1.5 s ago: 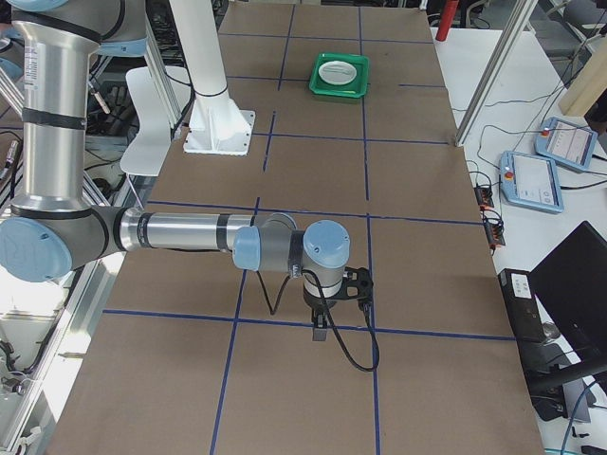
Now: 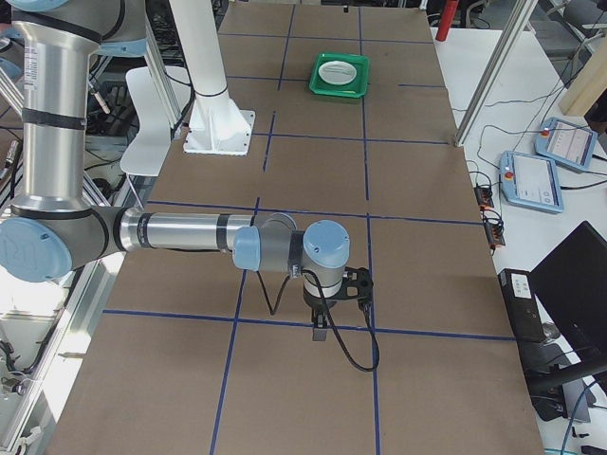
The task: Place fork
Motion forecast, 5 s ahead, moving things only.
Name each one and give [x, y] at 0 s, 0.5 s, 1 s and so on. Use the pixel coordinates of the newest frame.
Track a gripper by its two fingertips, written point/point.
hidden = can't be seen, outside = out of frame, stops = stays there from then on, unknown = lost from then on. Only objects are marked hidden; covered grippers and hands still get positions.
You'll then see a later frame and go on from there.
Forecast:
pale plastic fork: [338, 71] [338, 71] [338, 71] [338, 71] [338, 71] [337, 71] [337, 72] [337, 72] [340, 65] [343, 57] [346, 52]
right gripper: [346, 12]/[346, 8] [343, 51]/[343, 47] [340, 63]/[340, 58] [337, 71]/[337, 66] [335, 72]/[335, 68] [334, 73]/[334, 69] [333, 73]/[333, 70] [332, 73]/[332, 71] [335, 66]/[335, 64] [339, 58]/[339, 56] [342, 53]/[342, 51]

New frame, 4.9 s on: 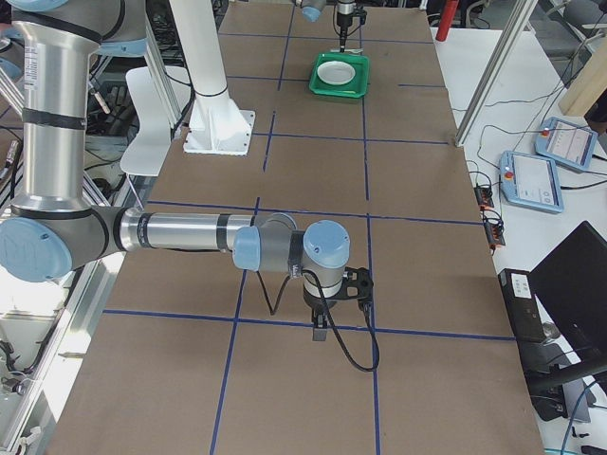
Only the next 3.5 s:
right gripper: [342, 52]/[342, 50] [341, 55]/[341, 53] [340, 57]/[340, 55] [342, 46]/[342, 43] [344, 35]/[344, 31] outside outside outside

